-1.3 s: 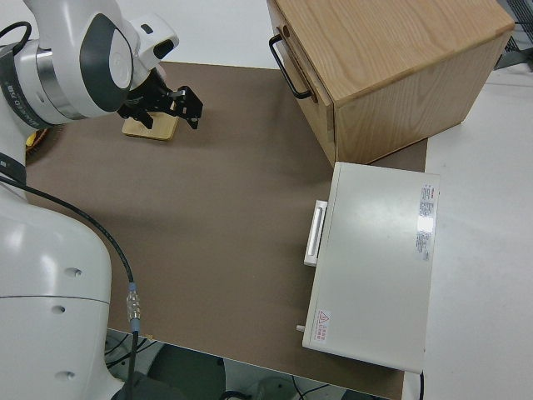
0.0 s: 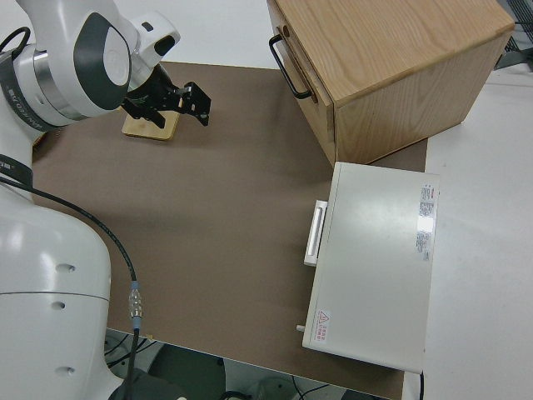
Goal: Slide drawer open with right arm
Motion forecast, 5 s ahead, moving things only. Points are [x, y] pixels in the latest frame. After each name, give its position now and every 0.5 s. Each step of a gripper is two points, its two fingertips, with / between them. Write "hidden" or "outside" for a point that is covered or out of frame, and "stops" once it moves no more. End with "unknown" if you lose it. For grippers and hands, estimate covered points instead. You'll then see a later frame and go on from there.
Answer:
robot's right gripper: [208, 122]/[168, 126] [209, 110]/[176, 124] [220, 84]/[200, 110] [220, 62]/[215, 95] [225, 58]/[227, 90] [243, 52]/[250, 81] [260, 43]/[268, 71] [265, 42]/[273, 71] [279, 41]/[285, 68] [288, 47]/[290, 54] [288, 48]/[289, 54]

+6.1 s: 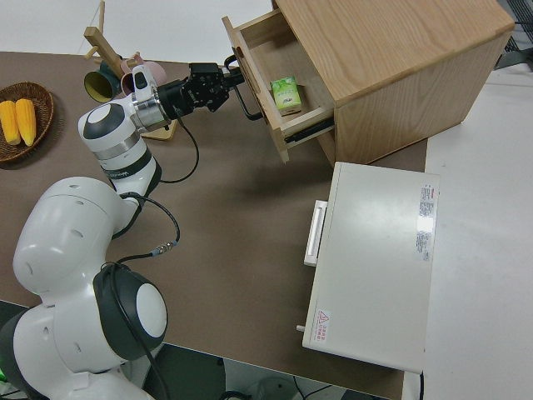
wooden drawer with black handle: [306, 71] [287, 80] [267, 89] [251, 97] stops
small green box: [286, 95] [265, 105] [245, 115] [228, 123] stops
robot's right gripper: [243, 70]/[245, 75] [216, 83]/[219, 89] [192, 97]/[195, 102] [184, 102]/[187, 107] [183, 101]/[187, 110] [170, 96]/[184, 121] [160, 104]/[174, 129] [147, 120]/[159, 144] [139, 130]/[139, 152] [138, 135]/[121, 151] [149, 126]/[121, 136]

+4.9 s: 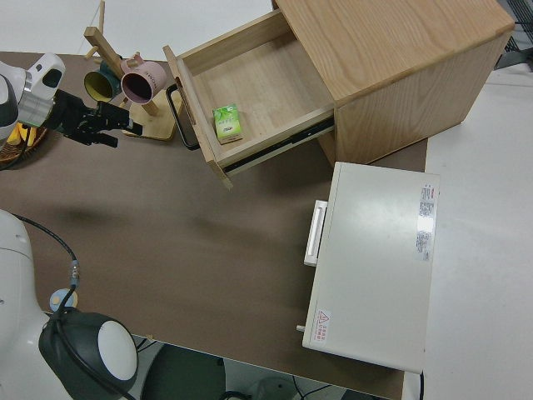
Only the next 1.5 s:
robot's right gripper: [146, 128]/[120, 139] [165, 117]/[130, 122] [196, 107]/[154, 110] [251, 114]/[206, 118]

